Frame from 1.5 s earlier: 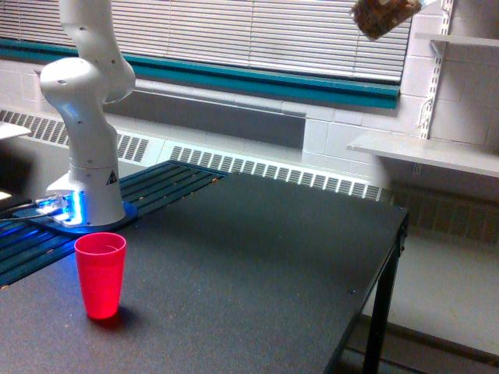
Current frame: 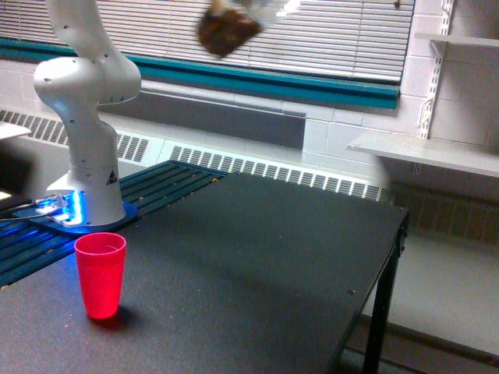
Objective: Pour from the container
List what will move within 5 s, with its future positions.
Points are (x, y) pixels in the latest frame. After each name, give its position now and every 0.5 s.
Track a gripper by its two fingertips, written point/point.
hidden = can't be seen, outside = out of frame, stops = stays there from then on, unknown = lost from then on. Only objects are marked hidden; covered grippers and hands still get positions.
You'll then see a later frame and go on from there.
clear plastic jar: (246, 17) (186, 44) (125, 71) (101, 86) (87, 98) (82, 111) (75, 122) (65, 131) (56, 139) (52, 145) (55, 152)
pile of almonds: (228, 31) (168, 59) (109, 87) (87, 102) (74, 113) (69, 124) (62, 132) (53, 138) (45, 144) (42, 150) (47, 157)
gripper: (239, 23)/(242, 24) (147, 34)/(152, 36) (113, 82)/(117, 83) (91, 105)/(95, 106) (81, 111)/(85, 112) (76, 121)/(81, 122) (69, 133)/(73, 134) (59, 138)/(63, 139) (48, 144)/(52, 145) (43, 148)/(47, 149) (49, 156)/(54, 157)

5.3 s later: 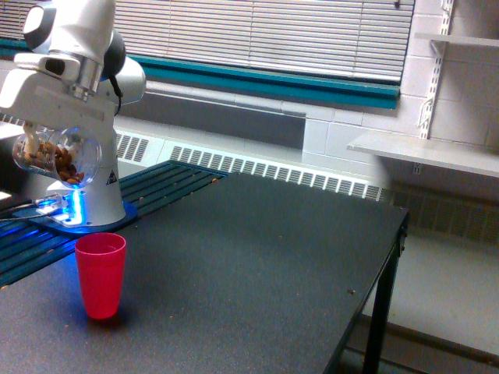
clear plastic jar: (58, 155) (56, 157) (55, 160) (57, 163) (52, 164) stops
pile of almonds: (50, 160) (50, 163) (51, 166) (53, 169) (49, 170) (48, 173) stops
single brown almond: hidden hidden hidden hidden hidden hidden hidden (57, 359) (30, 348) (6, 343) (2, 341)
gripper: (51, 158)/(55, 159) (48, 162)/(53, 163) (48, 161)/(52, 162) (51, 164)/(54, 165) (44, 165)/(48, 166) (46, 166)/(50, 168) (48, 167)/(52, 168) (48, 167)/(51, 169) (47, 165)/(51, 166) stops

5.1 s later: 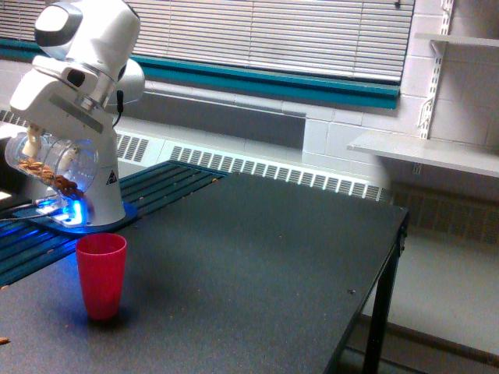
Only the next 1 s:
pile of almonds: (51, 177) (85, 264) (101, 301)

